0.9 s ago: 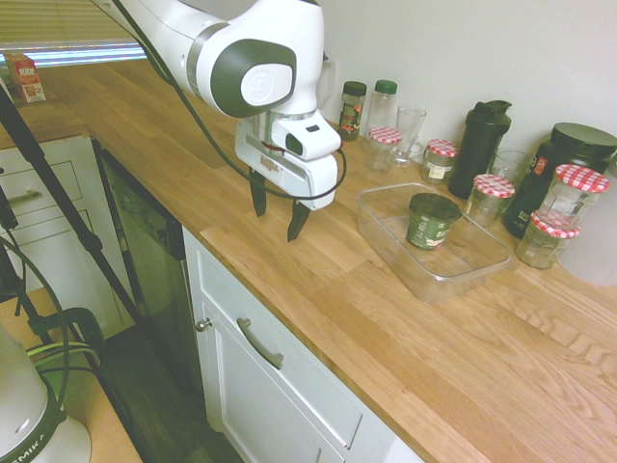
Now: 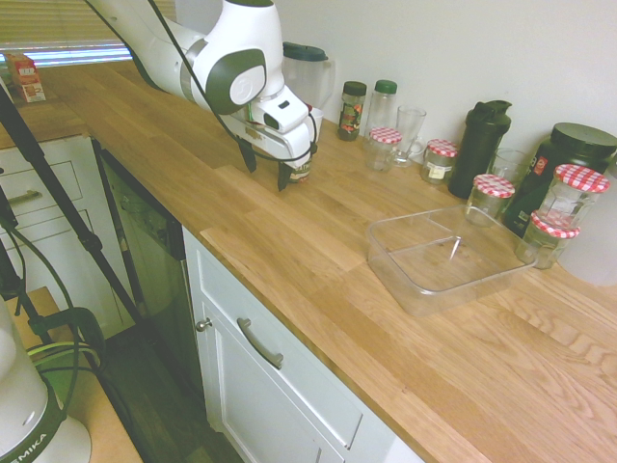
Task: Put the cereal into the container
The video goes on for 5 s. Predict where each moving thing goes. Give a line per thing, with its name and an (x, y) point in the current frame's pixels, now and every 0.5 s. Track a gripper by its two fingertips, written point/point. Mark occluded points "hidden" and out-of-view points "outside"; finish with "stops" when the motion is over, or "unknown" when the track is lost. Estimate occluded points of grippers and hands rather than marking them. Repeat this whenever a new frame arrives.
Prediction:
dark green cereal cup: (295, 164) (295, 164) (293, 163) (292, 161) (291, 161) (298, 147) (377, 144) (450, 181) (470, 219) (469, 242) (457, 250)
gripper: (282, 187)/(255, 169) (288, 180)/(262, 165) (302, 176)/(275, 164) (302, 175)/(276, 162) (303, 176)/(278, 163) (306, 163)/(284, 153) (385, 153)/(362, 140) (462, 202)/(437, 184) (498, 239)/(473, 218) (472, 270)/(450, 247) (464, 270)/(444, 247)

